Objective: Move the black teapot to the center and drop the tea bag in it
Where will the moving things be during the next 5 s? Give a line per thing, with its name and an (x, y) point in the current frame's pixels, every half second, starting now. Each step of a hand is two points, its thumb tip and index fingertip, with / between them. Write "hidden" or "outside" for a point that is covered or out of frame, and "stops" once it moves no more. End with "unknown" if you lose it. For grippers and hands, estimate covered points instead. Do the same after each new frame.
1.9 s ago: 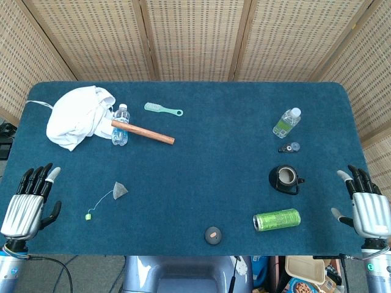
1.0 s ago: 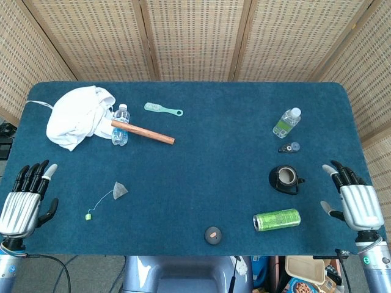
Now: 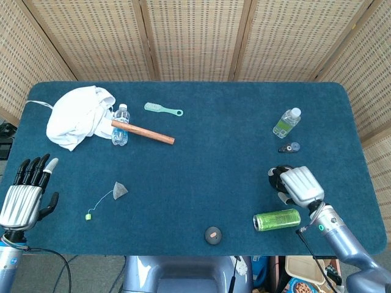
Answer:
black teapot: (285, 179) (285, 179) (285, 179) (285, 179) (285, 179) (291, 178) (293, 179) (293, 179) (293, 179) (293, 181) (292, 186)
left robot hand: (56, 193)/(57, 160) (60, 195)/(61, 161) (62, 196)/(64, 162) (59, 198)/(60, 164) (60, 198)/(61, 165) (62, 198)/(63, 164) (63, 198)/(65, 164) (63, 198)/(64, 164) (62, 199)/(64, 165) (65, 200)/(68, 167) (71, 202)/(74, 169)
right robot hand: (280, 195)/(270, 173) (282, 197)/(272, 178) (279, 197)/(269, 181) (274, 198)/(263, 183) (280, 199)/(269, 185) (290, 201)/(281, 186) (298, 200)/(290, 185) (306, 201)/(299, 187) (308, 201)/(303, 189) (309, 201)/(303, 190) (306, 198)/(300, 188)

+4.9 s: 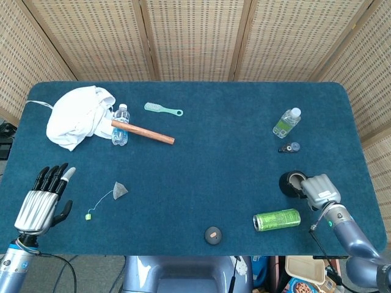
black teapot: (294, 184) (285, 191) (270, 193) (247, 191) (225, 193) (208, 187) (203, 187) (202, 185) (201, 185) (203, 186) (205, 187)
left robot hand: (70, 202)/(74, 168) (72, 203)/(77, 170) (73, 205)/(78, 172) (73, 206)/(79, 173) (73, 207)/(79, 174) (69, 208)/(75, 175) (67, 209)/(73, 176) (65, 209)/(70, 176) (65, 210)/(70, 177) (67, 209)/(73, 176) (68, 209)/(74, 176)
right robot hand: (308, 199)/(302, 189) (299, 196)/(292, 186) (282, 194)/(273, 185) (259, 193)/(249, 185) (235, 192)/(224, 185) (216, 187)/(205, 180) (210, 186)/(199, 180) (208, 184)/(197, 177) (210, 186)/(197, 176) (215, 189)/(197, 168) (221, 193)/(199, 163)

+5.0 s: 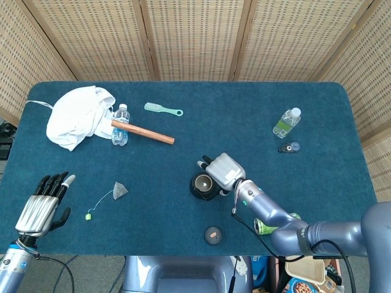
left robot hand: (68, 209)/(74, 176) (70, 208)/(76, 175) (72, 205)/(78, 171) (69, 202)/(76, 169) (71, 204)/(81, 171) (71, 211)/(84, 179) (73, 214)/(81, 193) (74, 216)/(78, 205) (72, 219)/(76, 208) (77, 223)/(80, 212) (82, 224)/(85, 212)
right robot hand: (221, 193)/(199, 163) (234, 189)/(212, 160) (253, 183)/(239, 157) (281, 189)/(274, 162) (294, 198)/(290, 172) (299, 205)/(297, 178) (299, 206)/(297, 180) (299, 207)/(297, 181) (299, 208)/(297, 182) (300, 209)/(298, 183) (303, 210)/(301, 184)

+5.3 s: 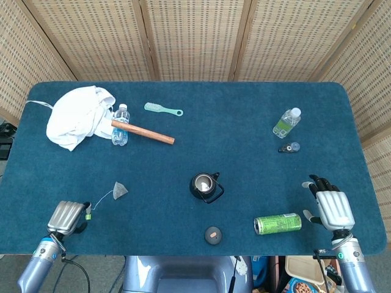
left robot hand: (86, 224)/(89, 212) (87, 223)/(89, 212) (88, 221)/(90, 212) (89, 220)/(90, 212) (89, 219)/(90, 212) (89, 220)/(90, 215) (87, 218)/(88, 215) (84, 211)/(84, 208) (83, 198)/(84, 195) (96, 183)/(97, 179) (118, 171)/(120, 167)
right robot hand: (305, 211)/(304, 185) (306, 213)/(305, 186) (308, 214)/(308, 187) (310, 215)/(309, 188) (310, 216)/(310, 189) (310, 216)/(310, 189) (310, 216)/(310, 189) (311, 215)/(310, 189) (310, 214)/(309, 187) (306, 211)/(307, 184) (303, 208)/(304, 181)

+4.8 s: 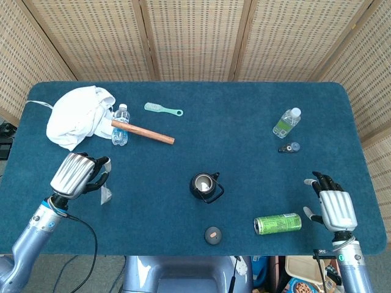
pyramid tea bag with string: (106, 195) (145, 176) (167, 178) (180, 180) (190, 182) (197, 182) (203, 182) stops
left robot hand: (108, 173)/(109, 170) (134, 167)/(136, 163) (162, 163)/(165, 160) (181, 163)/(183, 161) (195, 166)/(198, 163) (203, 168)/(205, 165) (205, 172)/(207, 169) (193, 181)/(196, 178) (181, 187)/(184, 184) (171, 190)/(176, 185) (171, 191)/(181, 181)
right robot hand: (305, 208)/(305, 181) (301, 207)/(302, 180) (301, 209)/(301, 182) (302, 210)/(302, 183) (304, 212)/(304, 185) (306, 213)/(306, 186) stops

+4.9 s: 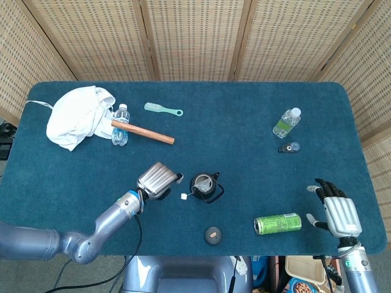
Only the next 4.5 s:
left robot hand: (169, 191)/(179, 181) (176, 191)/(187, 181) (184, 192)/(197, 181) (190, 193)/(203, 182) (191, 194)/(203, 182) (183, 187)/(199, 171) (155, 175)/(171, 154) (110, 175)/(123, 148) (81, 190)/(90, 161) (62, 204)/(67, 174)
right robot hand: (307, 215)/(308, 188) (307, 215)/(308, 188) (309, 215)/(309, 189) (311, 216)/(312, 190) (312, 216)/(313, 190) (311, 215)/(312, 189) (309, 213)/(310, 187) (307, 211)/(307, 184) (305, 210)/(306, 180) (304, 209)/(305, 177)

